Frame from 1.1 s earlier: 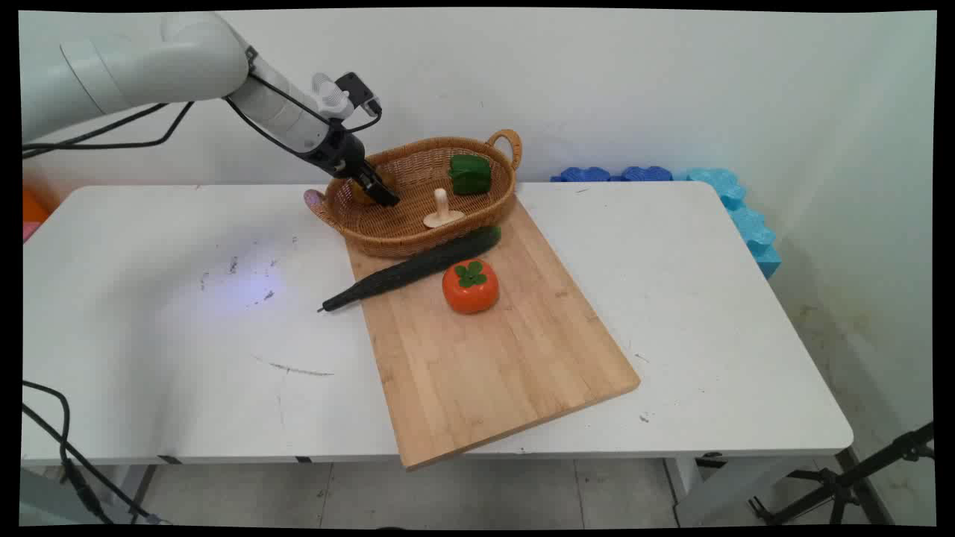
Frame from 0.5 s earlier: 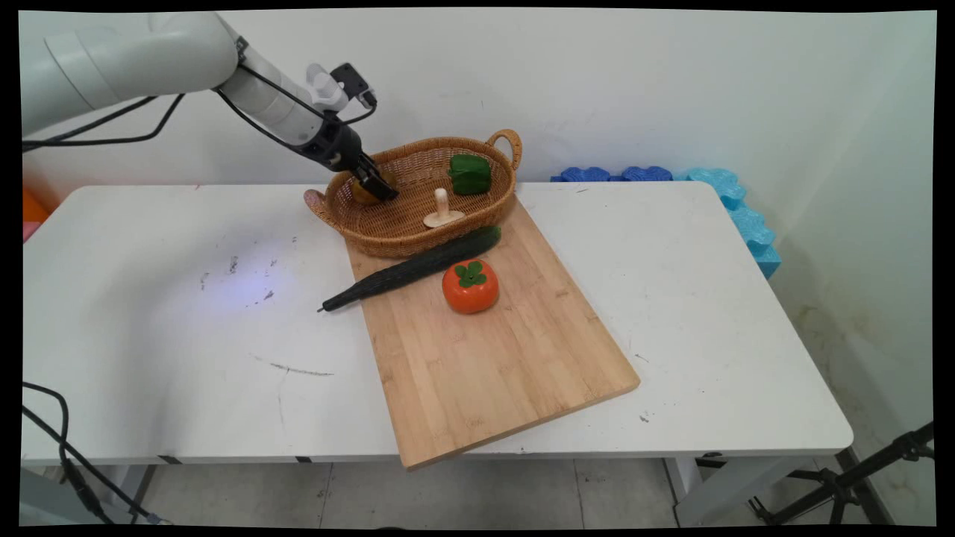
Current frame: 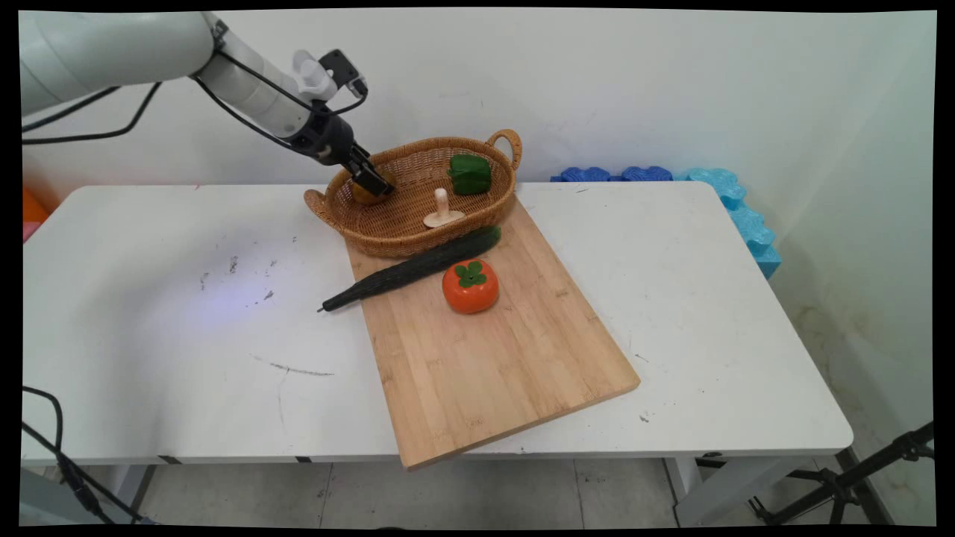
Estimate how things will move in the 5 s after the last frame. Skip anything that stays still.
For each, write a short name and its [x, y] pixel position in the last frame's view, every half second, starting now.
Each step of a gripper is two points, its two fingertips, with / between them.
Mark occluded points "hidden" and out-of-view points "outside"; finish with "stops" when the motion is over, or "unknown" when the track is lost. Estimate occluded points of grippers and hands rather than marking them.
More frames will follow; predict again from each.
dark green cucumber: [415, 268] [415, 268] [415, 268] [415, 268] [415, 268] [415, 268] [417, 269] [422, 273] [421, 248] [419, 221] [416, 195]
black robot gripper: [382, 195]/[392, 188] [372, 214]/[384, 206] [361, 246]/[373, 239] [360, 272]/[372, 264] [367, 288]/[378, 277] [381, 296]/[391, 285] [386, 296]/[396, 282] [392, 297]/[400, 285] [387, 272]/[394, 261] [381, 246]/[389, 234] [374, 220]/[381, 208]

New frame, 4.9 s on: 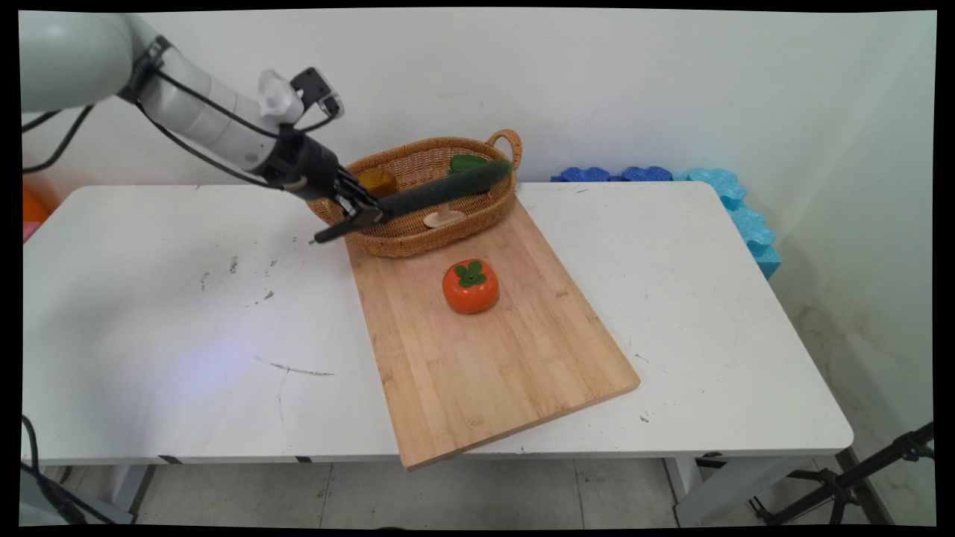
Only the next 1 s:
dark green cucumber: [418, 198] [402, 174] [396, 170]
black robot gripper: [376, 224]/[384, 212] [359, 193]/[366, 181] [352, 183]/[360, 171]

